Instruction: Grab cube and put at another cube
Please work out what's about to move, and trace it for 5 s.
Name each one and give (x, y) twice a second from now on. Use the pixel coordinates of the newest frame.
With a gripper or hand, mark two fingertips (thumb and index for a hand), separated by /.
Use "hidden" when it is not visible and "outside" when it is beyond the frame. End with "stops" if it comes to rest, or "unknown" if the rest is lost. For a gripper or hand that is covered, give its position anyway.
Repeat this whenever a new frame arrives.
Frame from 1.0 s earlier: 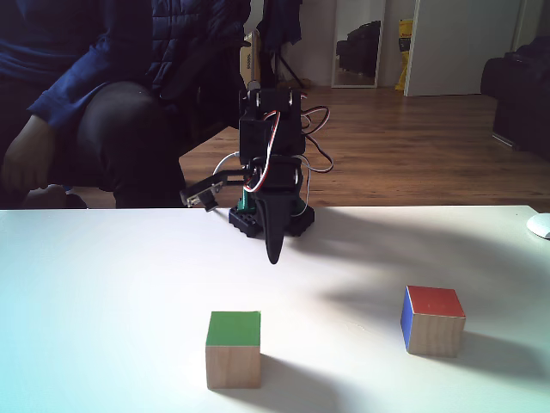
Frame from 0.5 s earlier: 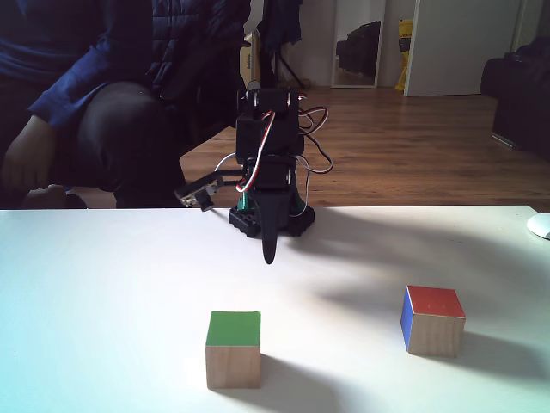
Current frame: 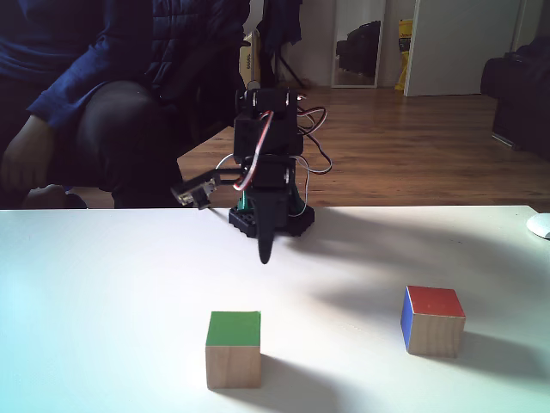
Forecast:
green-topped wooden cube: (234, 349) (234, 349) (234, 349) (234, 349) (234, 349) (234, 349) (231, 349) (241, 334) (297, 280) (378, 229) (423, 230)
gripper: (266, 263)/(266, 263) (247, 243)/(242, 244) (250, 254)/(250, 269) (240, 286)/(238, 326) (235, 306)/(231, 356) (240, 333)/(235, 389) (245, 343)/(241, 378) (239, 343)/(233, 376) (305, 277)/(312, 296) (377, 223)/(397, 234) (430, 227)/(457, 242)

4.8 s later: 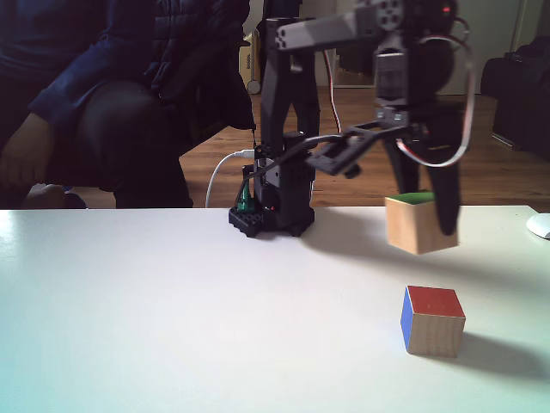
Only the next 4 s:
green-topped wooden cube: (421, 222) (427, 241) (433, 260) (437, 274) (440, 278) stops
human hand: (41, 182)/(21, 188) (41, 182)/(20, 189) (40, 182)/(20, 189) (40, 182)/(20, 189) (39, 181)/(19, 189) (39, 181)/(19, 189) (23, 176)/(6, 183) outside outside
gripper: (415, 220)/(441, 233) (437, 235)/(465, 253) (433, 256)/(459, 278) (433, 264)/(459, 288) (433, 269)/(470, 305) (436, 221)/(483, 249) (342, 149)/(362, 126) (268, 258)/(268, 257) (270, 263)/(270, 263)

